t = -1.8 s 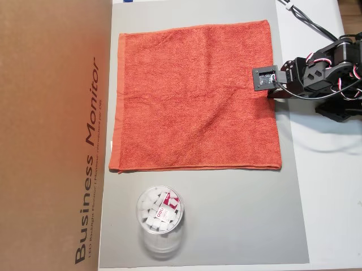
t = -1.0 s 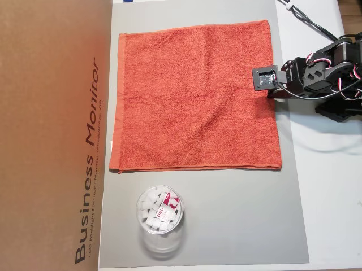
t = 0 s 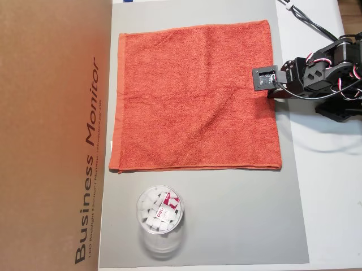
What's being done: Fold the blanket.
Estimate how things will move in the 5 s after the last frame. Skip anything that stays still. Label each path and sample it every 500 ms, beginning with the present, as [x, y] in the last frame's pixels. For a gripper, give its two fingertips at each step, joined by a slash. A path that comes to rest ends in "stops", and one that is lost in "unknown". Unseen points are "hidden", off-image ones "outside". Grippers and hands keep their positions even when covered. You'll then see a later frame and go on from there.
gripper: [268, 96]/[268, 96] [268, 95]/[268, 95] [273, 92]/[273, 92] [268, 82]/[268, 82] [263, 64]/[263, 64] [263, 41]/[263, 41] [274, 13]/[274, 13] outside outside [274, 1]/outside [266, 9]/[278, 4]

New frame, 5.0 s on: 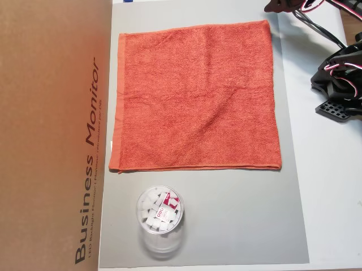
gripper: [266, 9]/[278, 4] [263, 20]/[275, 14] [261, 29]/[271, 22] [257, 27]/[267, 21] [259, 30]/[270, 23] [257, 35]/[267, 27] [258, 35]/[259, 34] [258, 34]/[258, 34] [258, 27]/[258, 27] [256, 16]/[256, 16] [251, 8]/[251, 8]

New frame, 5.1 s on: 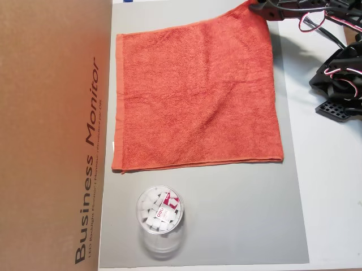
orange towel: [197, 93] [197, 92] [195, 92] [193, 92] [191, 93] [187, 95] [186, 103] [183, 107] [182, 109] [180, 111] [179, 112]
gripper: [250, 6]/[250, 6] [243, 3]/[243, 3] outside outside outside [177, 10]/[177, 10] [170, 43]/[170, 43] [155, 64]/[155, 64] [136, 75]/[136, 75] [131, 103]/[131, 103] [125, 119]/[125, 119]

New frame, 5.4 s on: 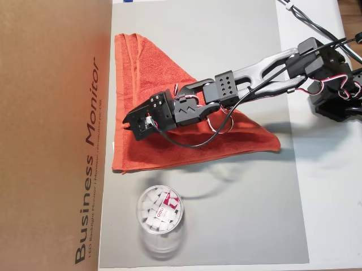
gripper: [122, 125]/[122, 125] [126, 145]/[126, 145] [131, 151]/[131, 151] [130, 154]/[130, 154] [134, 163]/[134, 162] [137, 172]/[133, 158] [134, 165]/[130, 151] [147, 140]/[143, 125] [167, 118]/[164, 104] [186, 99]/[184, 86] [215, 89]/[212, 76]

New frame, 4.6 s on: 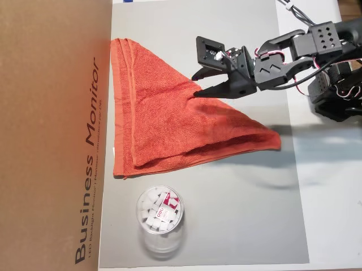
gripper: [192, 94]/[191, 83] [219, 87]/[215, 74] [248, 91]/[239, 83] [273, 109]/[262, 105] [286, 112]/[271, 109] [284, 122]/[269, 121] [276, 131]/[261, 131] [279, 135]/[264, 136] [278, 143]/[263, 144] [280, 142]/[266, 143] [279, 143]/[274, 143]

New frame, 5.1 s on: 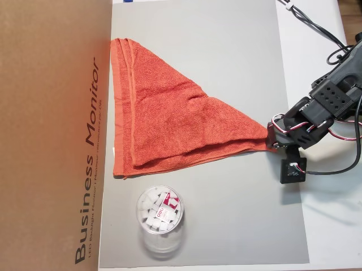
gripper: [275, 146]/[271, 147] [272, 154]/[267, 154] [289, 151]/[283, 150] [297, 142]/[293, 138] [290, 138]/[292, 131] [283, 133]/[287, 122] [278, 136]/[279, 125] [272, 137]/[274, 126] [273, 138]/[274, 128] [270, 140]/[270, 134] [270, 140]/[270, 140]

